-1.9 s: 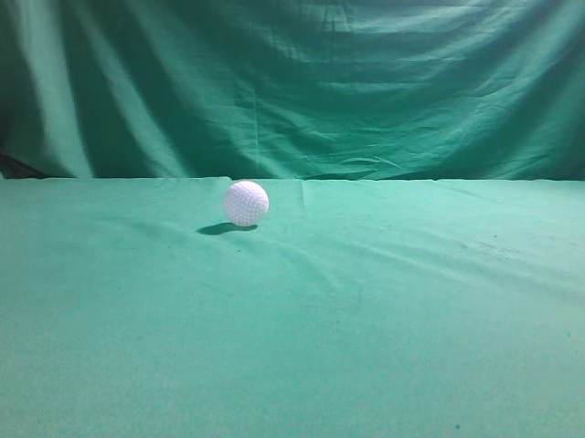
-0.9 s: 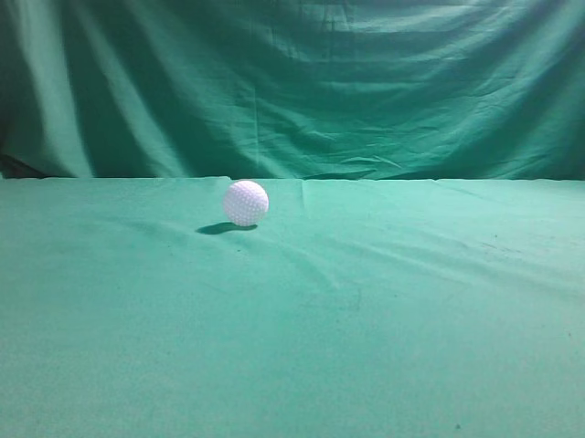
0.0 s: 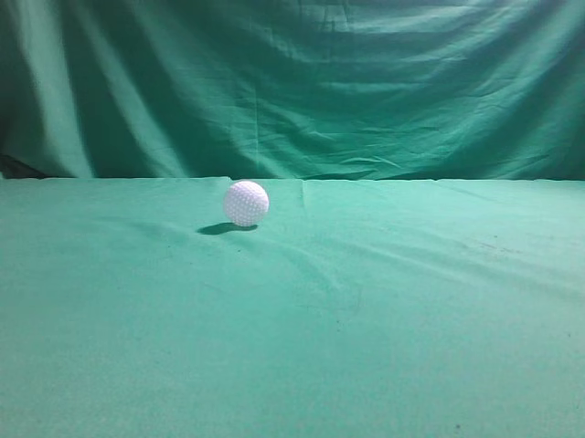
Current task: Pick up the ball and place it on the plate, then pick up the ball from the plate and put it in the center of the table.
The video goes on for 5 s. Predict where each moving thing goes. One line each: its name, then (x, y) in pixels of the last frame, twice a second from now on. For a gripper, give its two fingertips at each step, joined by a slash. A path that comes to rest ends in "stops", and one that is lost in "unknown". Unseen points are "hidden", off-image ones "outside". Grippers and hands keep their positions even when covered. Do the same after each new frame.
white dimpled ball: (246, 203) (246, 203) (246, 203) (246, 203) (246, 203) (246, 203) (245, 203) (214, 114) (116, 40) (4, 12) hidden
left gripper: outside outside outside outside (180, 109)/(198, 99) (203, 179)/(281, 172) (214, 216)/(279, 215) (189, 131)/(243, 126) (102, 60)/(144, 52) (0, 31)/(36, 23) outside

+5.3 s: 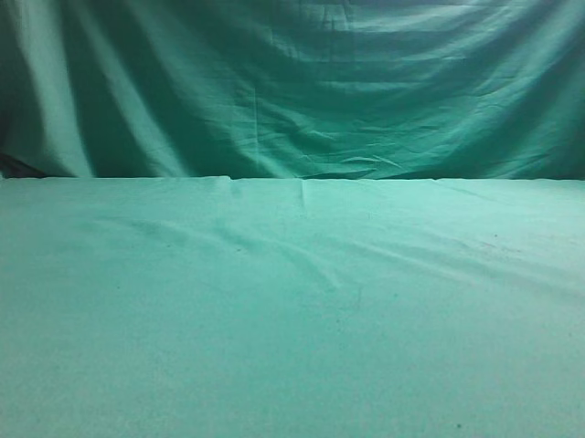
white dimpled ball: hidden hidden hidden hidden (198, 289) (324, 299) (382, 289) (410, 279) (416, 271) (404, 266) (404, 261)
right gripper: outside outside outside outside outside outside outside outside (436, 125)/(490, 111) (364, 251)/(442, 227) (372, 289)/(432, 259)

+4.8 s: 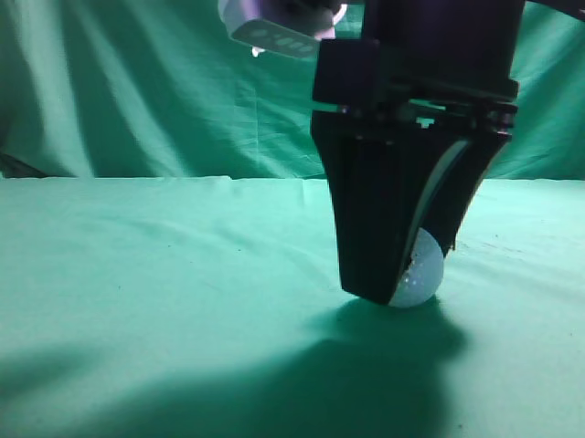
white dimpled ball: (402, 266) (407, 251) (246, 41) (223, 179) (219, 193) (216, 200) stops
right gripper: (368, 297)/(432, 264) (381, 274)/(430, 249) (217, 46)/(268, 49) (200, 190)/(246, 182) outside outside outside outside outside outside outside

